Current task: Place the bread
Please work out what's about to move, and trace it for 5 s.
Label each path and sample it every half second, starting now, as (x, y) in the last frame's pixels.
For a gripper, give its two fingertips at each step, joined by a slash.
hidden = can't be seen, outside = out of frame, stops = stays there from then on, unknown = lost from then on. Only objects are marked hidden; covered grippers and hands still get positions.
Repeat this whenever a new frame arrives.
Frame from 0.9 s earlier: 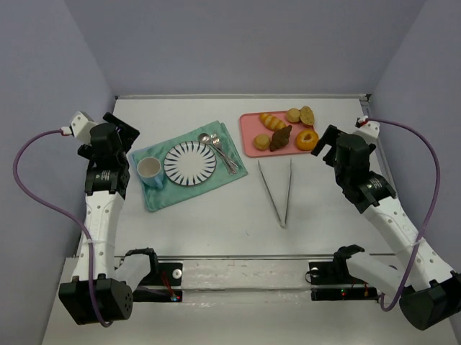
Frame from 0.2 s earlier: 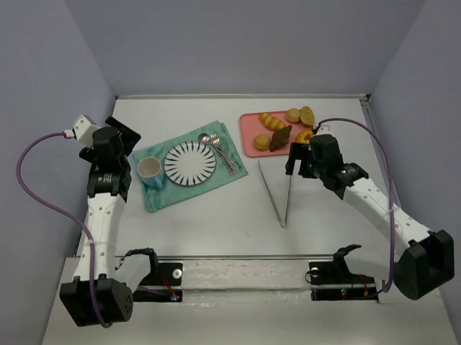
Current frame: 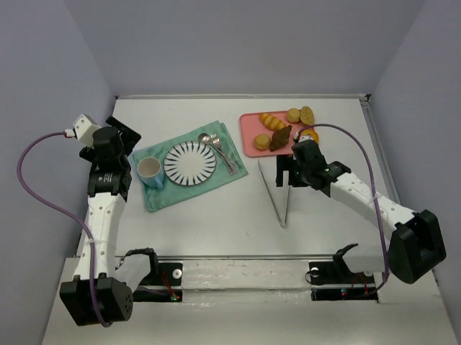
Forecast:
metal tongs: (279, 193) (279, 193) (283, 194) (291, 172) (292, 155) (290, 147) (291, 147) (285, 147) (254, 139) (217, 161) (207, 162)
brown croissant: (280, 139) (280, 139) (280, 139) (280, 139) (282, 138) (284, 137) (285, 136) (278, 132) (237, 120) (198, 146) (188, 160)
robot's right gripper: (277, 180)/(300, 179) (270, 203)/(293, 200) (276, 198)/(284, 198) (286, 179)/(290, 179) (286, 153)/(296, 155) (285, 149)/(298, 152) (287, 152)/(302, 154) (289, 153)/(299, 154) (267, 139)/(277, 137) (212, 170)/(220, 165) (206, 171)/(219, 163)

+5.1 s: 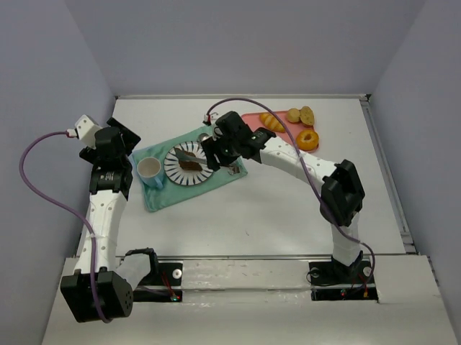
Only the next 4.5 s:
metal tongs: (207, 160) (268, 133) (269, 148) (272, 151) (226, 154) (219, 162) (223, 150) (274, 145) (287, 192) (283, 198)
round yellow bun: hidden (262, 142) (262, 142) (264, 139) (208, 141) (204, 151) stops
robot's right gripper: (208, 166)/(220, 158) (263, 135)/(278, 134) (268, 153)/(285, 151) (272, 156)/(278, 156) (231, 155)/(236, 152) (219, 169)/(230, 162) (222, 159)/(235, 153) (269, 145)/(282, 145) (281, 197)/(298, 199) (277, 166)/(300, 169)

